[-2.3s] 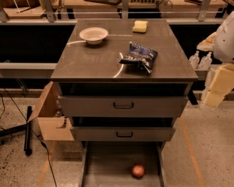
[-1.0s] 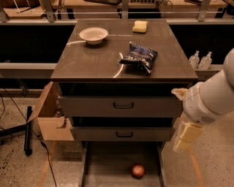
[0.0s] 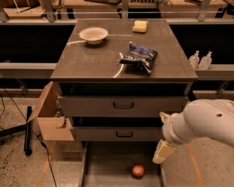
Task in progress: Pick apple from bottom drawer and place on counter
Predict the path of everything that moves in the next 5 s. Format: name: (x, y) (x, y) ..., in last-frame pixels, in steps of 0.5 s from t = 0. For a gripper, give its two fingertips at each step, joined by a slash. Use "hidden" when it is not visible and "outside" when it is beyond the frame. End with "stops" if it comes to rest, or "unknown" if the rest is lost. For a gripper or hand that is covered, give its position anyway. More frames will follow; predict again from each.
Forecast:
robot gripper with yellow fingers: (156, 162)/(161, 113) (151, 168)/(159, 121) (143, 174)/(155, 133) (136, 178)/(151, 144) (134, 179)/(150, 148) (134, 180)/(149, 151) (135, 183)/(149, 155) (133, 181)/(146, 154) (132, 180)/(146, 155) (132, 180)/(146, 155) (133, 180)/(147, 156)

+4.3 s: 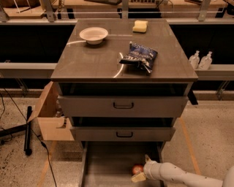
red apple: (138, 170) (138, 170) (138, 170) (138, 170) (138, 170) (136, 172) (138, 172) (141, 169) (145, 164) (148, 157) (148, 148)
robot gripper with yellow fingers: (132, 180)/(146, 155) (133, 180)/(147, 156) (133, 181)/(147, 157) (133, 182)/(146, 159) (132, 182)/(143, 163) (131, 180)/(140, 166) (132, 178)/(141, 166) (135, 176)/(144, 164) (139, 171)/(148, 159) (141, 164)/(151, 151) (142, 155)/(151, 142)

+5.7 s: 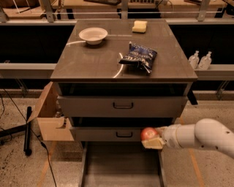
red apple: (149, 136) (149, 127) (149, 122) (163, 111) (171, 94) (171, 74) (164, 60) (165, 55) (165, 51) (167, 54) (169, 57)
robot gripper with yellow fingers: (143, 144)/(152, 130) (142, 136)/(151, 121) (143, 131)/(152, 116) (155, 120)/(166, 105) (162, 103)/(174, 88) (161, 84)/(173, 69) (155, 67)/(166, 53) (156, 62)/(166, 49) (157, 58)/(166, 45) (156, 61)/(170, 45) (154, 64)/(173, 44)

